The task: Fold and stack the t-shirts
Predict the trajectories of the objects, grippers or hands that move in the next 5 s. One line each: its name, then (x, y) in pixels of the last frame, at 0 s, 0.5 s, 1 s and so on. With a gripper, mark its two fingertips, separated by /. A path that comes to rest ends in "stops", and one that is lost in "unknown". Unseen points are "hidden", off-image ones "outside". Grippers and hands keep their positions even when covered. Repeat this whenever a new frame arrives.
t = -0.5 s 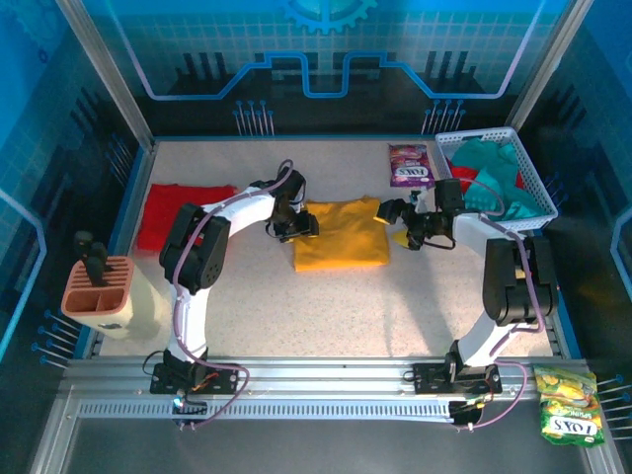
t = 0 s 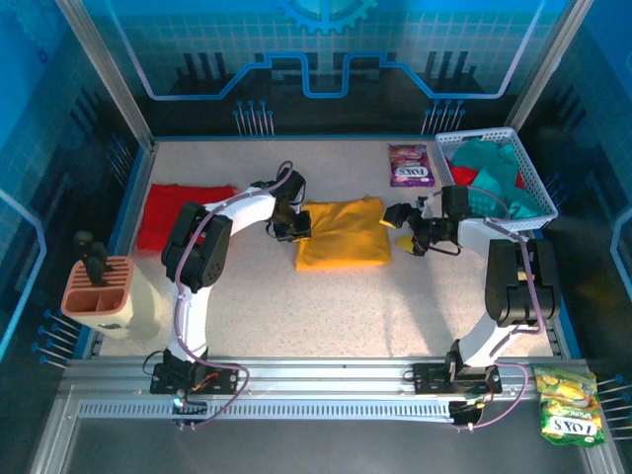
folded yellow t-shirt: (343, 233) (305, 230) (267, 227) (243, 220) (222, 212) (207, 208) (203, 211) (198, 214) (192, 216) (185, 219) (185, 219)
robot's left gripper: (304, 240)/(307, 239) (294, 234)/(295, 234) (242, 211)/(243, 211) (212, 195)/(213, 195) (199, 182)/(200, 183) (185, 184)/(186, 184) (169, 182)/(170, 182) (162, 188)/(163, 188) (153, 191)/(157, 192) (128, 190)/(167, 195) (180, 200)/(217, 201)
robot's right gripper: (381, 221)/(396, 241) (389, 223)/(402, 244) (388, 225)/(402, 247) (388, 226)/(401, 247) (385, 226)/(400, 248) (382, 225)/(396, 246) (375, 231)/(391, 251) (367, 233)/(384, 253) (367, 234)/(383, 254) (367, 236)/(384, 255) (393, 209)/(422, 219)

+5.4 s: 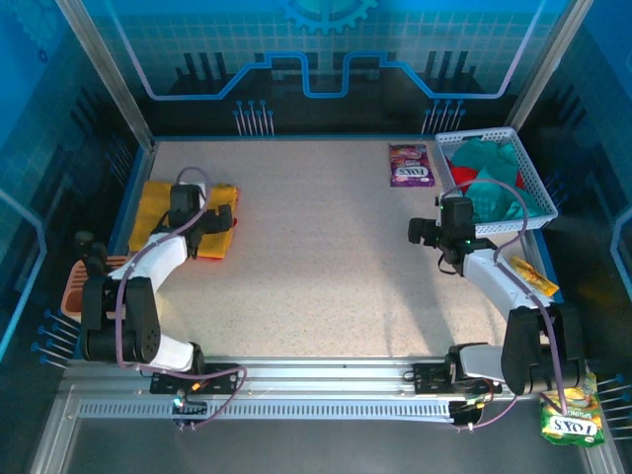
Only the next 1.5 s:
robot's left gripper: (189, 217)/(223, 213) (195, 229)/(227, 225) (202, 223)/(235, 221) (202, 221)/(235, 218)

